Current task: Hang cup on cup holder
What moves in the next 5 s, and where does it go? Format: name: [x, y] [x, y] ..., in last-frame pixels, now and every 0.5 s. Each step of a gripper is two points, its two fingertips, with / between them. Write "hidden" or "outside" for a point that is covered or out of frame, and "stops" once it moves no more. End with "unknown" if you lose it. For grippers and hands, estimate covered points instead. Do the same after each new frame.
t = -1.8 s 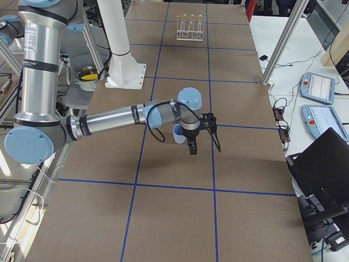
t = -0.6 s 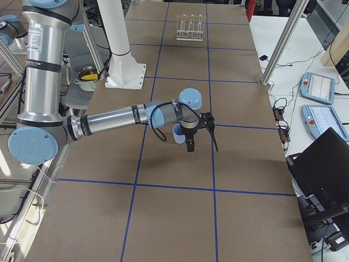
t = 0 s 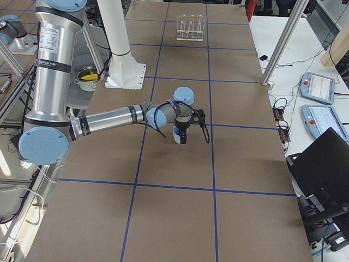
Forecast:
light blue cup: [179, 134] [179, 134] [180, 131] [181, 127] [181, 123] hidden hidden hidden [195, 49] [191, 42] [186, 32]
robot's left gripper: outside outside outside outside outside outside/[196, 1] [199, 8]/[201, 8] [198, 17]/[201, 15] [195, 18]/[198, 15] [192, 21]/[196, 16] [187, 24]/[193, 16]
robot's right gripper: [181, 128]/[182, 142] [178, 128]/[180, 143] [178, 131]/[179, 142] [179, 137]/[179, 138] [182, 125]/[182, 126] [187, 103]/[187, 104] [190, 83]/[190, 83] [190, 67]/[189, 68] [189, 59]/[189, 60] [190, 48]/[190, 49] [184, 33]/[183, 34]

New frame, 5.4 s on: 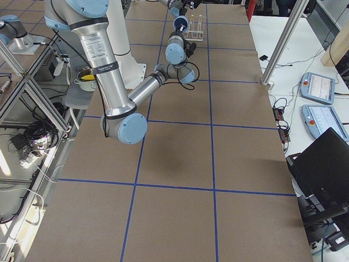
light blue cup: [181, 23] [177, 21] [174, 18] [173, 17] [173, 16] [173, 15] [173, 15] [172, 14] [172, 13] [178, 11] [193, 7]
robot's left gripper: [182, 21]/[189, 11] [175, 20]/[183, 9] [172, 18]/[181, 7] [171, 19]/[180, 7] [170, 19]/[179, 7] [169, 19]/[178, 7] [169, 19]/[177, 8] [169, 18]/[176, 9] [168, 16]/[175, 7] [173, 13]/[180, 3] [192, 7]/outside
robot's right gripper: [178, 29]/[177, 30] [174, 25]/[173, 26] [171, 25]/[171, 25] [170, 23]/[170, 24] [169, 23]/[169, 23] [170, 22]/[169, 22] [169, 21]/[169, 22] [172, 20]/[168, 27] [176, 19]/[170, 32] [188, 31]/[183, 47] [204, 63]/[201, 80]

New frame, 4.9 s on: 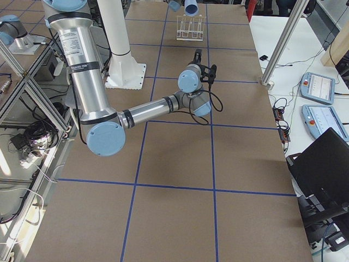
light blue cup: [191, 7] [198, 5] [204, 3] [211, 1] [212, 1] [206, 5] [201, 10] [200, 13] [200, 16] [200, 17] [202, 18]
robot's left gripper: [187, 8]/outside outside outside outside outside outside/[204, 1] [199, 5]/[199, 9] [197, 10]/[198, 14] [198, 11]/[199, 15] [200, 11]/[200, 15] [201, 12]/[201, 16]
robot's right gripper: [200, 55]/[197, 71] [214, 81]/[215, 98] [221, 98]/[224, 116] [229, 103]/[230, 121] [238, 116]/[240, 134] [231, 133]/[237, 149] [226, 125]/[234, 141] [224, 124]/[232, 140] [224, 123]/[231, 139] [224, 124]/[231, 140] [223, 125]/[229, 142]

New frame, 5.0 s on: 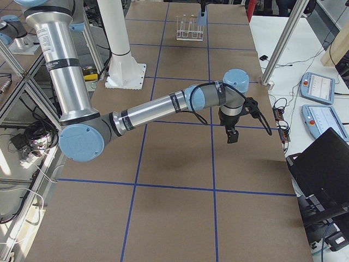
light blue cup: [202, 18] [201, 21] [200, 24] [199, 28] stops
robot's left gripper: [201, 12]/[201, 16] [201, 15]/[201, 19] [199, 17]/[199, 21] [199, 18]/[199, 23] [200, 17]/[200, 22] [201, 10]/[200, 16] outside/[201, 2] outside stops
robot's right gripper: [223, 125]/[229, 142] [222, 124]/[229, 140] [222, 124]/[229, 140] [222, 124]/[229, 140] [222, 124]/[229, 140] [223, 122]/[230, 138] [221, 126]/[227, 143] [209, 138]/[214, 156] [203, 142]/[207, 159] [200, 141]/[204, 158] [199, 140]/[203, 158]

